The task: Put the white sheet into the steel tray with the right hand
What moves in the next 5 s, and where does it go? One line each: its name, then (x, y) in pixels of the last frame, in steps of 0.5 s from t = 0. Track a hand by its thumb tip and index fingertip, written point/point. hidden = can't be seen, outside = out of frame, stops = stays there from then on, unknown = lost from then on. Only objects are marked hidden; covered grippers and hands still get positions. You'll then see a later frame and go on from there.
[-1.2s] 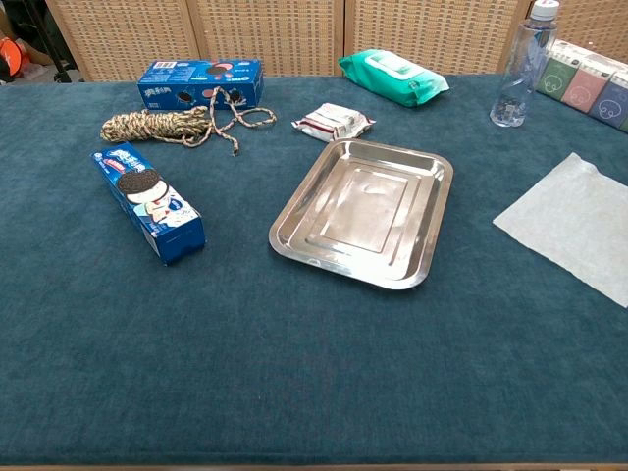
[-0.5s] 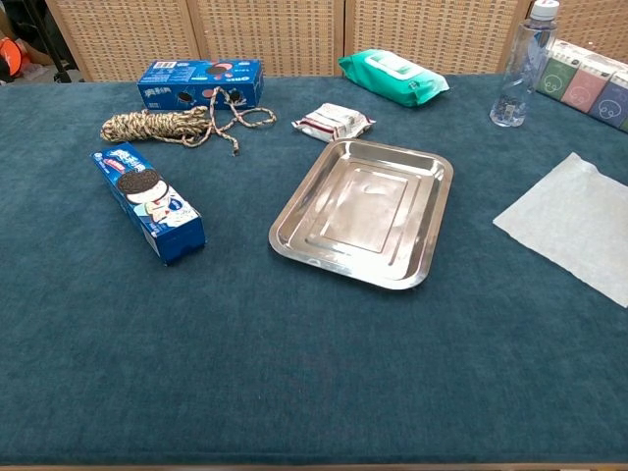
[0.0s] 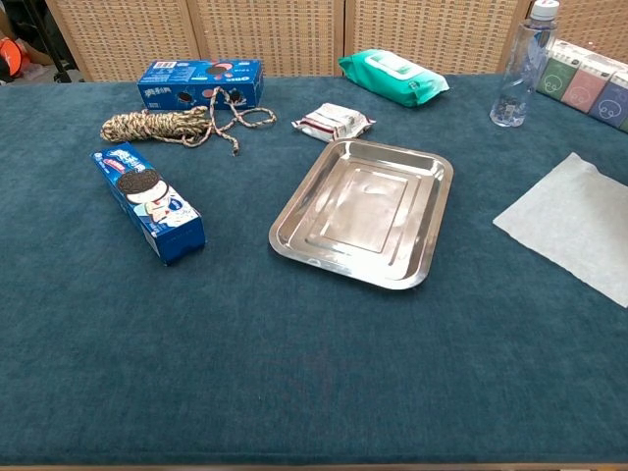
white paper sheet: (597, 223) (597, 223) (597, 223) (597, 223) (597, 223) (593, 224) (585, 225) (505, 209) (427, 194) (404, 200) (359, 204)
five-fingered robot hand: outside (598, 129)/(590, 106) (591, 156)/(582, 140) (590, 162)/(581, 155) (589, 167)/(584, 159) (583, 165)/(586, 157) (576, 151)/(585, 143) (504, 119)/(512, 110) (430, 98)/(436, 89) (403, 122)/(408, 112) (367, 134)/(371, 125)

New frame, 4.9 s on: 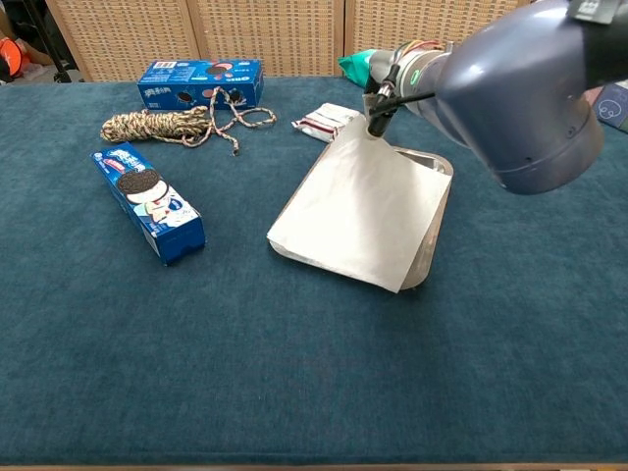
white paper sheet: (360, 205) (351, 210) (343, 220) (343, 220) (343, 220) (347, 218) (355, 215) (357, 210) stops
five-fingered robot hand: (366, 133)/(371, 124) (360, 139)/(358, 130) (349, 138)/(338, 130) (343, 125)/(341, 115) (365, 185)/(363, 177) (378, 217)/(377, 210) (393, 222)/(392, 215) (395, 214)/(394, 207) (387, 193)/(387, 185) (382, 171)/(373, 143) (426, 154)/(385, 46)

